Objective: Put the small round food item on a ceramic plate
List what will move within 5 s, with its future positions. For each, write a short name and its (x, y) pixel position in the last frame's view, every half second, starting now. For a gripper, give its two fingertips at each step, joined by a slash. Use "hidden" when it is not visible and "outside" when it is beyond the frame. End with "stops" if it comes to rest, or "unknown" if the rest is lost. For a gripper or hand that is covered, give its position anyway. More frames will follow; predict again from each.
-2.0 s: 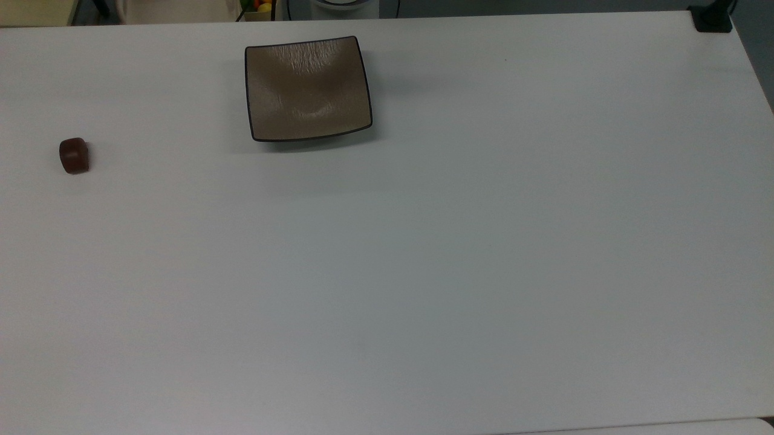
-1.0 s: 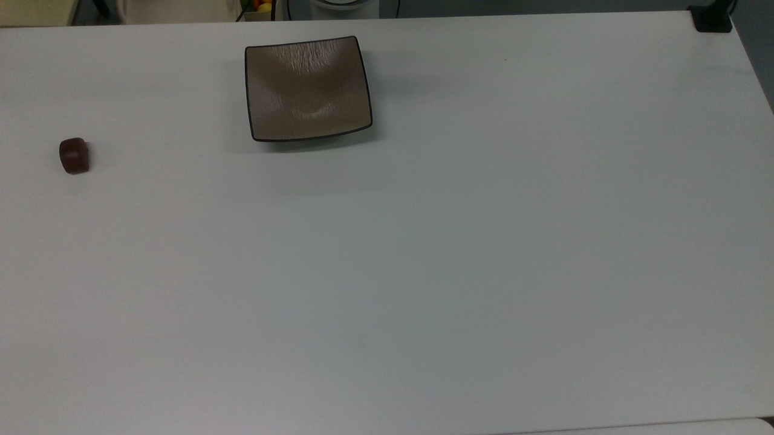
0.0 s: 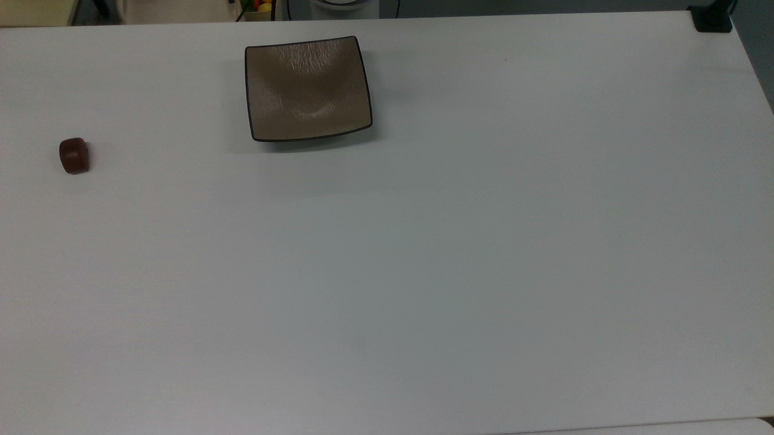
small dark brown food item: (74, 156) (74, 156) (74, 156) (74, 156) (74, 156) (74, 156) (74, 156) (80, 156) (76, 154) (91, 108) (136, 41)
black two-finger gripper: (231, 2)/(321, 0) (172, 19)/(255, 7) (105, 64)/(180, 53) (44, 114)/(117, 104) (35, 141)/(102, 134) (35, 157)/(98, 152) (51, 165)/(110, 162) (68, 169)/(99, 167) (65, 166)/(95, 164) (81, 118)/(110, 115) (125, 50)/(156, 44)

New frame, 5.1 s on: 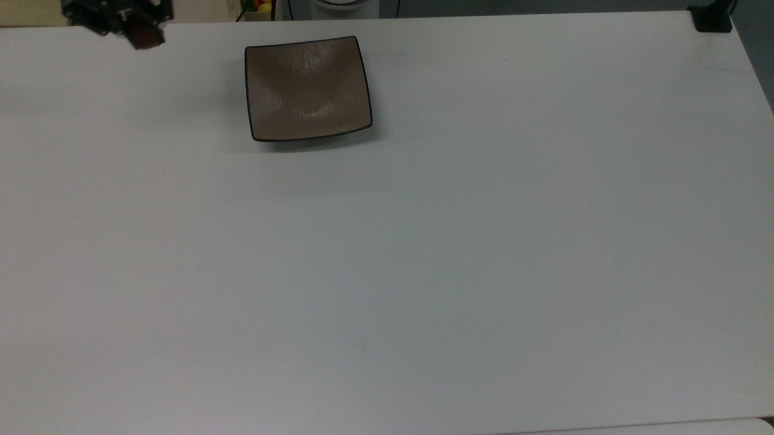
small dark brown food item: (141, 33) (238, 3) (276, 13) (289, 52) (292, 75) (298, 93) (299, 99) stops
black two-finger gripper: (131, 41)/(162, 35) (223, 8)/(255, 3) (264, 22)/(293, 19) (277, 61)/(305, 59) (281, 88)/(308, 85) (286, 106)/(313, 102) (281, 108)/(324, 103) (276, 77)/(337, 73) (277, 21)/(350, 19) outside (258, 11)/(347, 5)

